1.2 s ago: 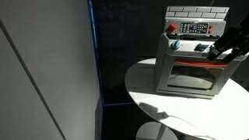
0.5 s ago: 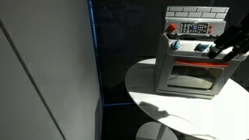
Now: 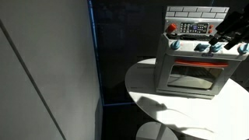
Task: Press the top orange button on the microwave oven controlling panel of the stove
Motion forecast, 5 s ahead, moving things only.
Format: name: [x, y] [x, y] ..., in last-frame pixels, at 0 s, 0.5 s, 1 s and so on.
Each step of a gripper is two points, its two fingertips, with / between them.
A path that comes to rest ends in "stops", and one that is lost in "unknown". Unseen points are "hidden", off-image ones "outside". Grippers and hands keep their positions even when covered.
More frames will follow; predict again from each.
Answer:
robot gripper: [211, 44]/[226, 48] [216, 32]/[232, 36] [218, 29]/[236, 32] [220, 27]/[240, 29] [221, 25]/[243, 27] [221, 24]/[243, 26] [220, 23]/[243, 25] [219, 22]/[241, 25] [215, 24]/[236, 27] [213, 26]/[233, 29] [211, 27]/[231, 30]

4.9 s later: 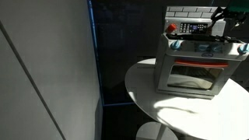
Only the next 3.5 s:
robot gripper: [211, 27]/[231, 30] [211, 27]/[230, 30] [210, 27]/[230, 30] [210, 27]/[230, 30] [211, 26]/[230, 29] [212, 23]/[231, 27] [221, 22]/[241, 25] [233, 16]/[247, 20]

